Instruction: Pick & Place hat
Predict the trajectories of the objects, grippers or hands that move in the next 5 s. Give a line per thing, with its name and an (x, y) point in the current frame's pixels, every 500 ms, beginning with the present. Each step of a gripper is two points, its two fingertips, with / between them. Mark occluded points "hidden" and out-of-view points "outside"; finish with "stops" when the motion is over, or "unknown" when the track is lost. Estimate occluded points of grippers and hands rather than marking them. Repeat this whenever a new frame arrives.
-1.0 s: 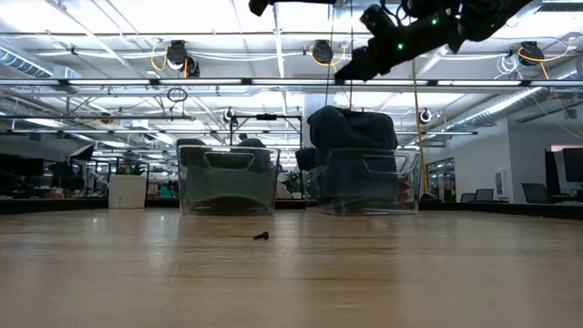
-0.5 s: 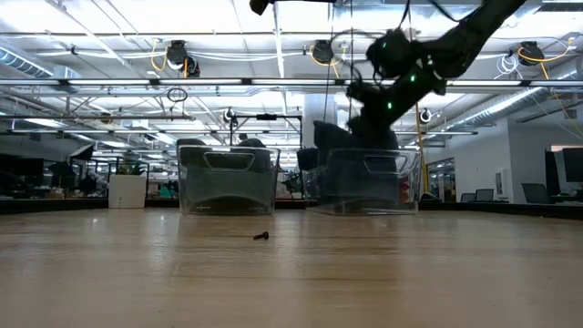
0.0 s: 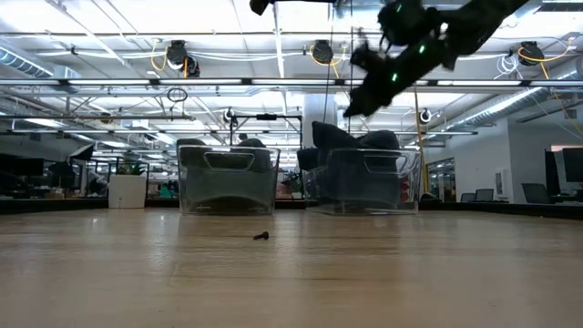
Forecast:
robot's left gripper: outside outside outside outside outside (148, 48)/(134, 28) (140, 65)/(124, 46) (137, 67)/(118, 52) (138, 81)/(122, 69) stops
robot's right gripper: (346, 116)/(346, 116) (366, 26)/(366, 26) outside outside (458, 15)/(458, 15) (460, 66)/(460, 66) (474, 60)/(473, 60) (484, 73)/(483, 73) (466, 88)/(465, 89) stops

